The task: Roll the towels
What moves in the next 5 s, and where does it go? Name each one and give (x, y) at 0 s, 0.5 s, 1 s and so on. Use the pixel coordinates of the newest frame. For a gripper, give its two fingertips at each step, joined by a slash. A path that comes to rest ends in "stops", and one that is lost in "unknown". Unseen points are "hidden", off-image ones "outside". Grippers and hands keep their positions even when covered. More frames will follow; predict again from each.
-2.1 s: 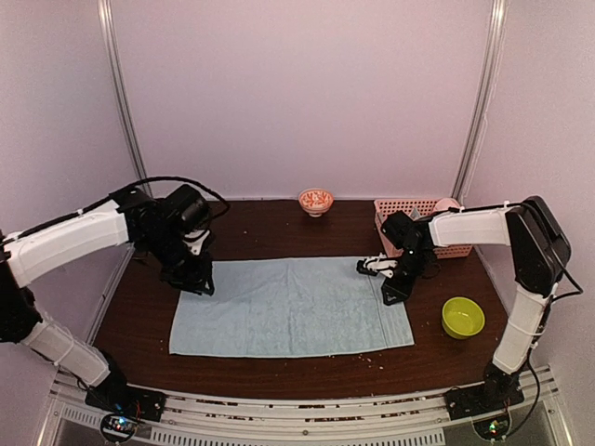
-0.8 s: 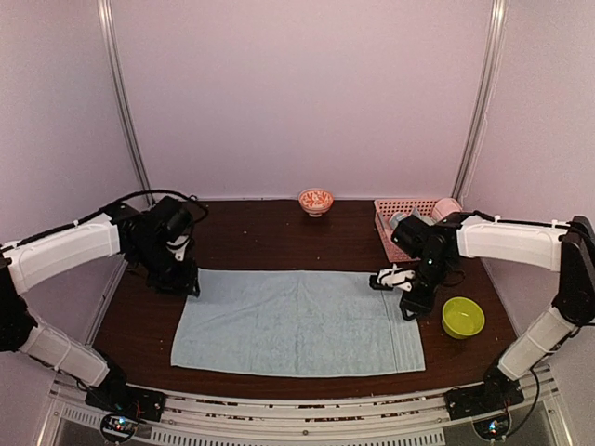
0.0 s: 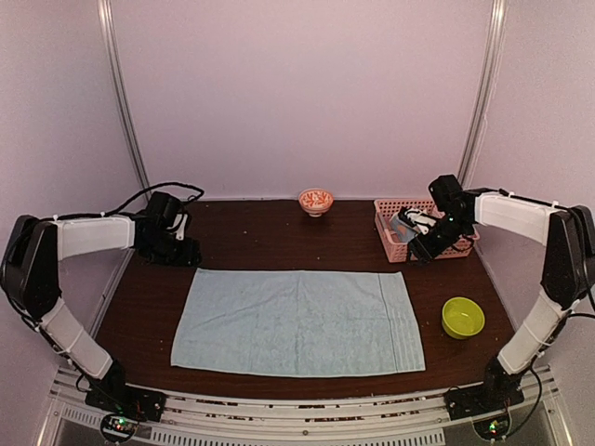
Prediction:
light blue towel: (298, 322) (298, 322) (298, 322) (298, 322) (296, 323) (291, 323) (285, 323) (275, 322) (273, 322) stops
robot's left gripper: (181, 260)/(200, 260) (190, 271)/(202, 270) (193, 271)/(202, 270) (197, 269)/(203, 269) (194, 273)/(194, 273) (187, 276)/(188, 276) (178, 277)/(179, 277) (166, 280)/(167, 280) (168, 280)/(168, 280) (169, 280)/(170, 280) (162, 278)/(162, 278)
robot's right gripper: (407, 261)/(422, 249) (400, 281)/(408, 275) (398, 285)/(405, 279) (398, 287)/(405, 281) (399, 278)/(406, 273) (390, 268)/(398, 264) (384, 275)/(392, 269) (359, 248)/(367, 242) (360, 262)/(369, 255) stops

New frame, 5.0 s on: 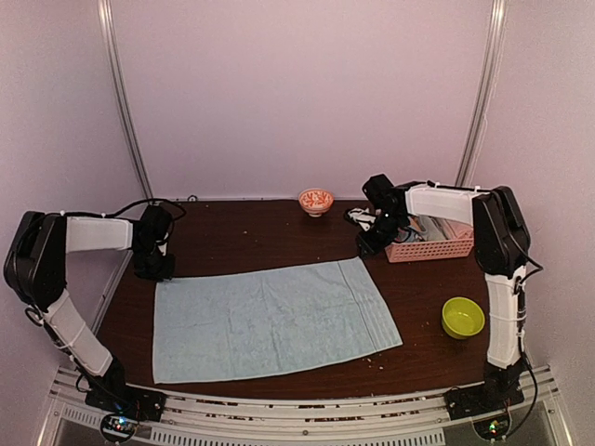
light blue towel: (269, 321) (265, 320) (265, 320) (268, 313) (275, 297) (277, 289) (280, 296) (283, 305) (284, 312) stops
robot's left gripper: (161, 277)/(161, 277) (159, 272)/(159, 272) (160, 273)/(160, 273) (161, 274)/(162, 274) (165, 256)/(165, 256) (171, 249)/(172, 249) (167, 273)/(168, 273) (167, 291)/(167, 291) (169, 299)/(170, 299) (169, 308)/(170, 308) (171, 319)/(172, 319)
robot's right gripper: (360, 256)/(368, 250) (349, 254)/(357, 248) (353, 262)/(359, 257) (355, 258)/(356, 258) (364, 221)/(364, 220) (373, 227)/(373, 227) (384, 236)/(384, 236) (393, 258)/(393, 258) (394, 272)/(394, 272) (396, 282)/(396, 282) (398, 290)/(398, 290)

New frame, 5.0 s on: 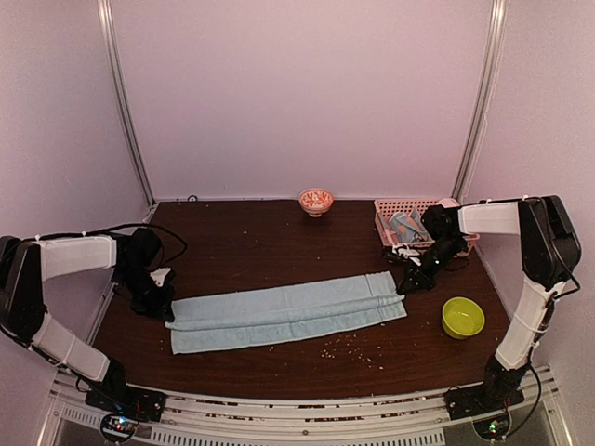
light blue towel: (287, 314) (290, 314) (291, 314) (292, 313) (298, 310) (303, 308) (305, 308) (306, 307) (307, 305) stops
robot's left gripper: (171, 320)/(172, 320) (160, 300)/(168, 299) (193, 296)/(194, 296) (191, 303)/(191, 303) (195, 290)/(195, 290) (190, 262)/(199, 262) (210, 286)/(212, 287) (216, 315)/(216, 315) stops
robot's right gripper: (399, 291)/(399, 291) (416, 305)/(415, 296) (385, 283)/(387, 278) (390, 282)/(394, 278) (398, 285)/(403, 279) (410, 261)/(419, 253) (417, 284)/(430, 270) (418, 303)/(425, 296) (419, 291)/(426, 285) (412, 288)/(421, 282) (413, 289)/(415, 287)

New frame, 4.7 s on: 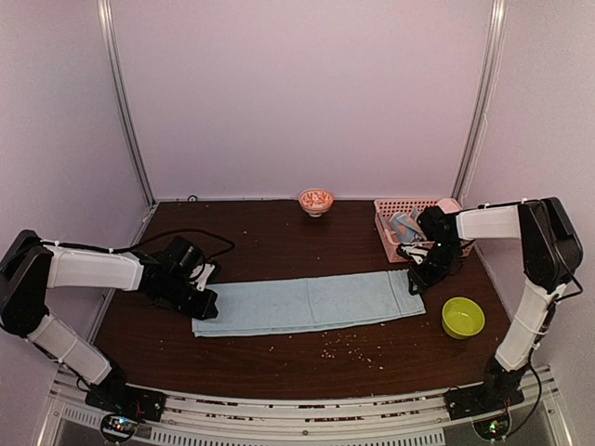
light blue towel: (309, 304) (312, 303) (313, 301) (312, 299) (291, 303) (278, 305) (272, 306) (266, 307) (260, 308) (257, 308) (255, 309)
robot's left gripper: (216, 314)/(216, 314) (216, 314)/(216, 314) (209, 309)/(209, 309) (196, 306)/(196, 306) (184, 311)/(184, 311) (187, 313)/(187, 313) (193, 311)/(193, 311) stops
robot's right gripper: (411, 292)/(420, 286) (412, 288)/(413, 288) (418, 277)/(418, 277) (399, 266)/(399, 266) (347, 272)/(348, 272) (301, 287)/(301, 287) (256, 287)/(257, 287) (233, 289)/(234, 289) (219, 296)/(219, 296) (213, 296)/(213, 296) (209, 304)/(210, 304)

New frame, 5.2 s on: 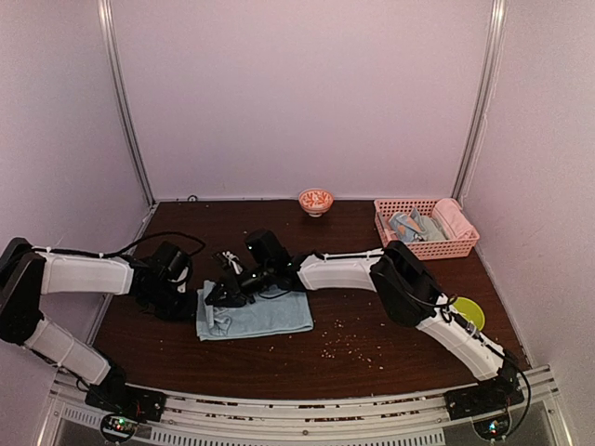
light blue towel: (255, 309) (253, 309) (253, 308) (257, 304) (272, 304) (282, 304) (284, 302) (291, 297) (295, 295) (296, 294) (299, 293)
robot's left gripper: (193, 316)/(193, 316) (189, 286)/(189, 286) (211, 305)/(212, 305) (220, 292)/(221, 292) (252, 247)/(256, 248) (273, 290)/(278, 294) (269, 260)/(270, 260) (311, 258)/(314, 260) (287, 256)/(296, 265) (281, 331)/(285, 340) (288, 338)/(292, 347)
robot's right gripper: (207, 303)/(210, 304) (213, 282)/(217, 284) (290, 274)/(292, 273) (300, 289)/(302, 287) (323, 322)/(325, 320) (349, 269)/(351, 267) (353, 251)/(356, 248) (380, 231)/(384, 229) (388, 200)/(397, 193) (374, 216)/(388, 203) (366, 269)/(373, 247)

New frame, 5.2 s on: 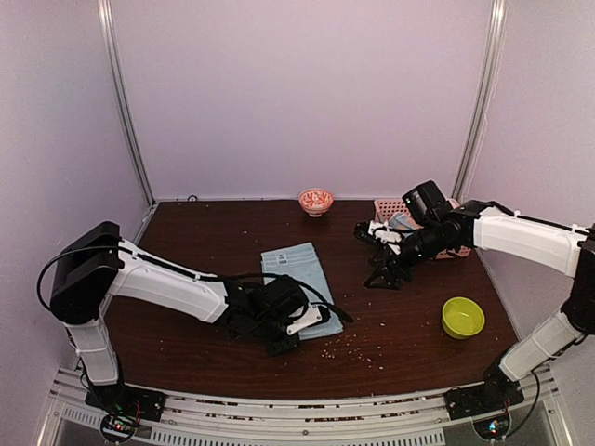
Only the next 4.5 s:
light blue towel: (300, 293) (305, 305) (305, 308) stops
robot's left gripper: (295, 338)/(295, 339) (310, 352)/(310, 352) (305, 349)/(305, 349) (303, 350)/(304, 350) (302, 350)/(302, 350) (299, 353)/(299, 353) (294, 342)/(295, 342) (287, 293)/(296, 307) (299, 340)/(300, 357) (302, 342)/(303, 355)
robot's right gripper: (365, 284)/(370, 263) (376, 308)/(373, 288) (361, 338)/(357, 319) (330, 352)/(325, 331) (326, 350)/(324, 340) (327, 354)/(326, 353) (326, 348)/(325, 347) stops

